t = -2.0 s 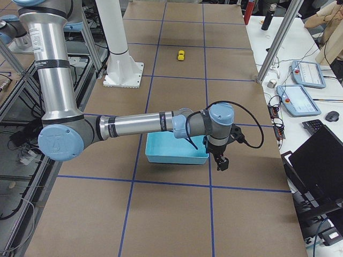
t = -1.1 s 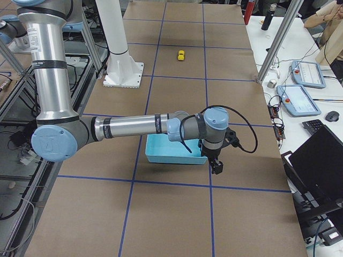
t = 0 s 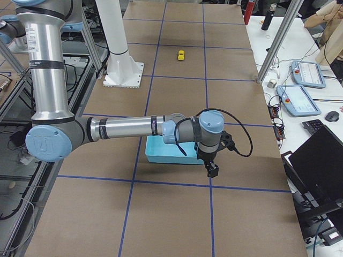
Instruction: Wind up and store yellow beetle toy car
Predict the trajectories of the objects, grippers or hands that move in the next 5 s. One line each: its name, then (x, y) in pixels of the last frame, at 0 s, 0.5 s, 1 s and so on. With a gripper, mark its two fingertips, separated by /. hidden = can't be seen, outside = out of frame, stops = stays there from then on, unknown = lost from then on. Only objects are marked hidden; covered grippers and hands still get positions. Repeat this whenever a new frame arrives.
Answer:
robot's left gripper: outside outside outside outside/(191, 4) (192, 11)/(186, 16) (190, 21)/(181, 25) (187, 30)/(176, 33) (185, 39)/(174, 42) (184, 47)/(173, 49) (184, 51)/(173, 52) (183, 54)/(172, 54)

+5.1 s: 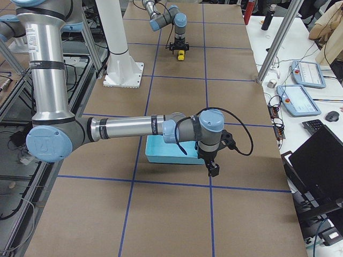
robot's left gripper: (183, 54)/(173, 54) (185, 54)/(175, 55) (186, 56)/(175, 56) (186, 57)/(176, 57) (184, 57)/(177, 58) (184, 57)/(178, 57) stops

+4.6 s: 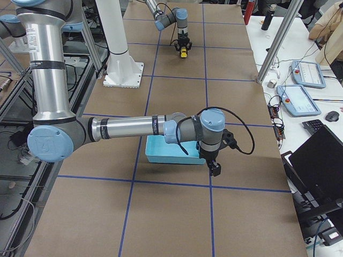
yellow beetle toy car: (183, 52) (183, 51) (183, 49) (183, 48) (182, 47) (182, 46) (182, 49) (182, 52) (182, 67) (182, 95) (182, 115)
robot's left gripper: (186, 55)/(180, 56) (185, 53)/(180, 54) (185, 52)/(179, 53) (185, 51)/(179, 51) (184, 50)/(179, 50) (183, 49)/(178, 49) (183, 48)/(178, 48) (184, 47)/(177, 47) (186, 45)/(176, 46) (187, 43)/(177, 43) (192, 33)/(182, 34)

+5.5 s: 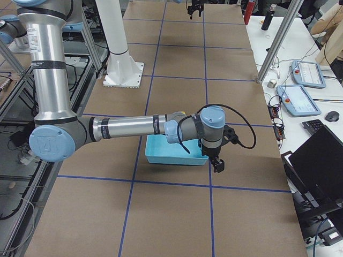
robot's left gripper: (197, 18)/(190, 20) (198, 4)/(194, 8) outside/(193, 0) outside outside stops
robot's right gripper: (205, 156)/(216, 171) (212, 145)/(225, 156) (216, 126)/(231, 134) (208, 105)/(223, 111) (196, 103)/(211, 106) (194, 99)/(208, 100) (185, 103)/(199, 103) (182, 109)/(195, 108) (178, 112)/(192, 112) (176, 116)/(190, 115) (175, 117)/(188, 117)

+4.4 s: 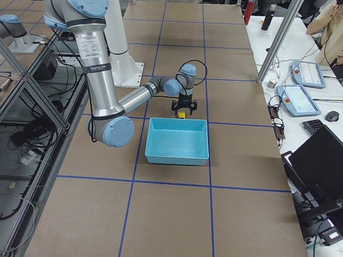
yellow beetle toy car: (182, 116) (182, 116) (182, 116) (184, 110) (181, 119) (177, 132) (173, 145) (173, 148) stops
robot's right gripper: (176, 116)/(190, 115) (175, 117)/(188, 117) (177, 118)/(186, 117) (180, 112)/(187, 111) (180, 104)/(187, 104) (171, 125)/(179, 124) (169, 144)/(177, 144) (170, 147)/(178, 147) (168, 145)/(180, 145) (169, 139)/(186, 139) (170, 155)/(186, 165)

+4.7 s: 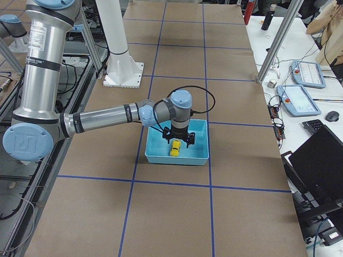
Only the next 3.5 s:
robot's right gripper: (170, 143)/(187, 146) (172, 161)/(182, 176) (174, 166)/(174, 185) (188, 167)/(178, 183) (194, 169)/(185, 186) (190, 162)/(185, 181) (187, 164)/(186, 183) (186, 167)/(185, 186)

